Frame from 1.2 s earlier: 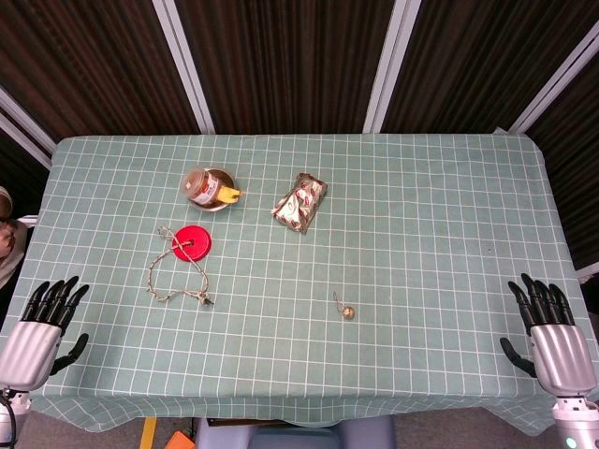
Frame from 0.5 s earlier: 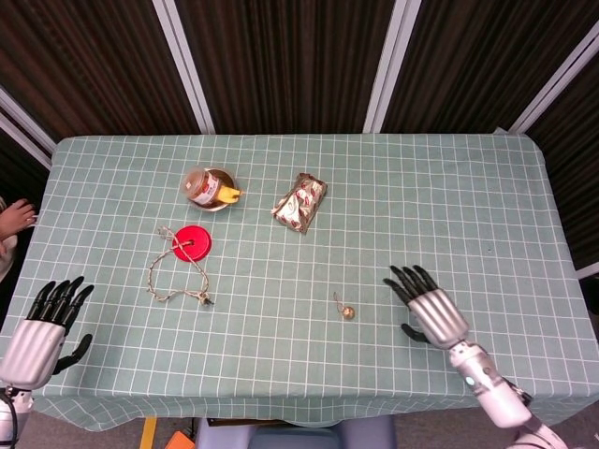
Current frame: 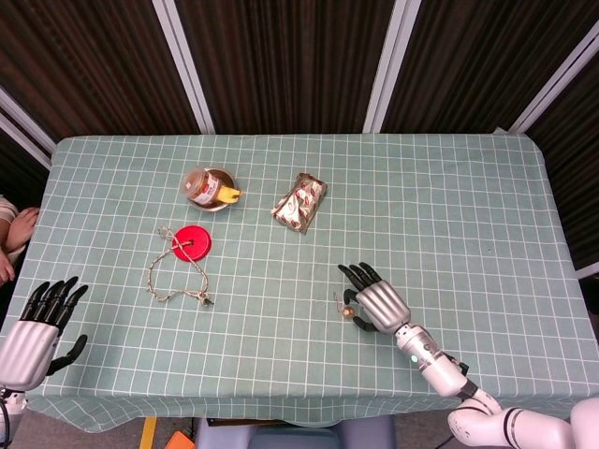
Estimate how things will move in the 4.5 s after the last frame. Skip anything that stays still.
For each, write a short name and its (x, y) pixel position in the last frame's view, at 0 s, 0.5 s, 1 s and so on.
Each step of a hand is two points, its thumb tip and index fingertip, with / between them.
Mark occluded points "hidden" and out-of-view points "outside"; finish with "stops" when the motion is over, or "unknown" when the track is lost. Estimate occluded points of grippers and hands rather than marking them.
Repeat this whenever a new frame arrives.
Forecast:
small brass bell with string: (346, 311) (346, 311) (346, 310) (347, 309) (352, 303) (361, 298) (353, 302) (342, 308) stops
left robot hand: (84, 336)/(87, 286) (84, 335)/(87, 285) (84, 335)/(87, 285) (83, 335)/(86, 285) (83, 335)/(85, 286) (83, 335)/(85, 286) (83, 335)/(85, 286) (82, 337)/(85, 286) (81, 335)/(82, 286) (73, 332)/(73, 283)
right robot hand: (355, 318)/(346, 302) (350, 313)/(347, 306) (348, 312)/(346, 308) (348, 312)/(347, 307) (351, 307)/(349, 302) (356, 302)/(355, 298) (350, 305)/(349, 300) (343, 310)/(340, 305) (358, 311)/(352, 297) (421, 300)/(412, 256)

